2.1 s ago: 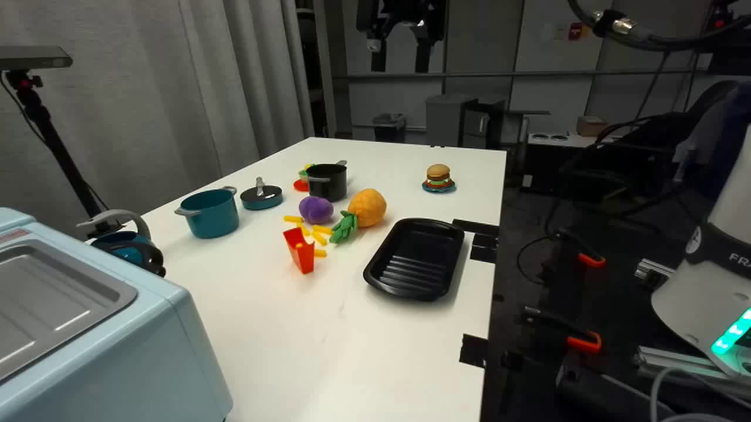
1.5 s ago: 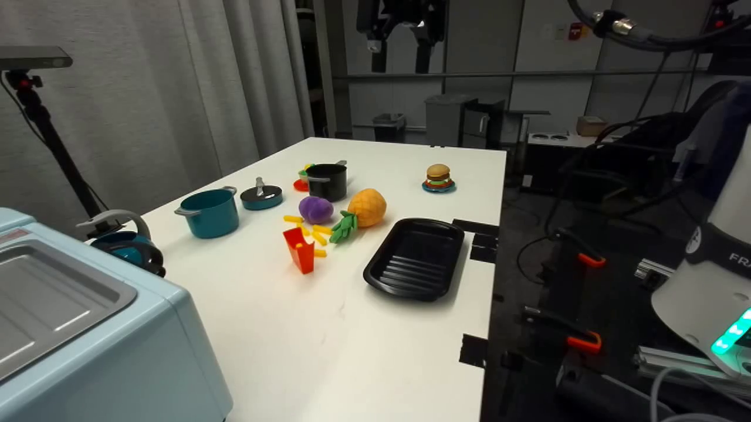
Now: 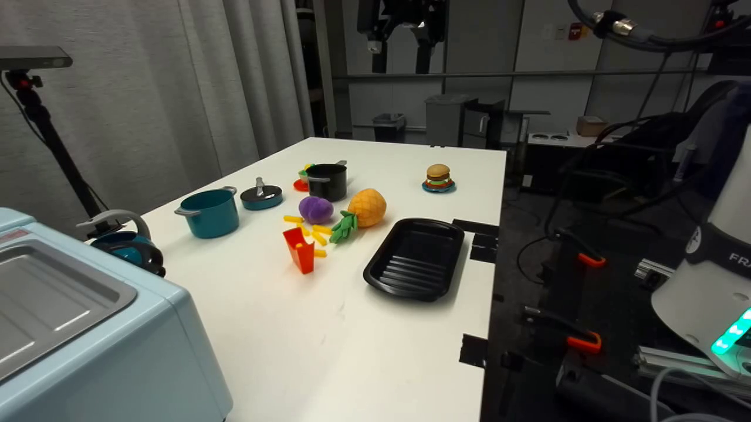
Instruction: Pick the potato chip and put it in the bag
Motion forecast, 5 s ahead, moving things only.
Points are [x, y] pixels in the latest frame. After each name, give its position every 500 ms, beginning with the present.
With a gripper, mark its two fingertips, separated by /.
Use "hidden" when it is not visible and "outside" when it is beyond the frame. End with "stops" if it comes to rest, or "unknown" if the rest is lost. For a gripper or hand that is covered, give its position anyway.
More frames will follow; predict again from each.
gripper: [420, 73]/[381, 73] [420, 73]/[381, 73] [420, 73]/[381, 73] [411, 88]/[373, 91] [379, 122]/[343, 130] [345, 145]/[308, 155] [322, 158]/[285, 168] [317, 159]/[281, 170] [318, 165]/[283, 176] [315, 191]/[280, 202] [317, 211]/[282, 222]

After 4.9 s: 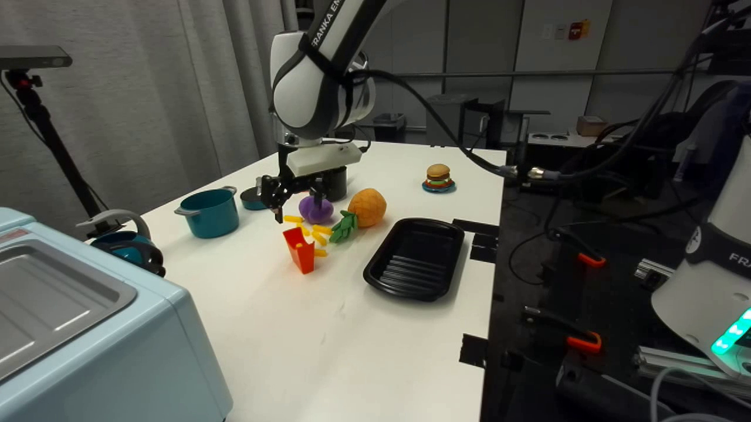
yellow toy french fry: [303, 230] [303, 230] [303, 230] [297, 229] [292, 229] [284, 221] [274, 204] [276, 202] [287, 213] [295, 222] [296, 227]
gripper: [316, 208]/[281, 220] [315, 212]/[281, 222] [315, 222]/[282, 232] [306, 229]/[283, 237] [294, 234]/[286, 236] [291, 229]/[283, 232] [276, 203]/[268, 205] [278, 199]/[270, 201] [292, 218]/[284, 222] [294, 223]/[286, 227] [293, 224]/[287, 228]

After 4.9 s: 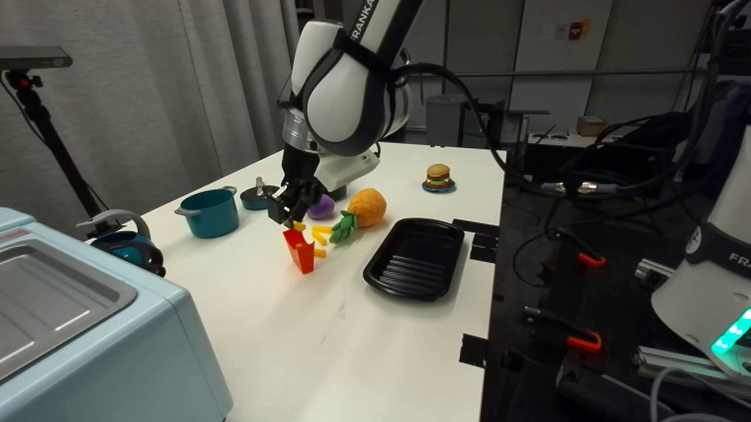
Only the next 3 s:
gripper: [294, 224]/[287, 228] [293, 224]/[285, 228] [304, 215]/[279, 229] [308, 208]/[279, 224] [310, 182]/[279, 196] [305, 162]/[273, 174] [305, 160]/[272, 171]

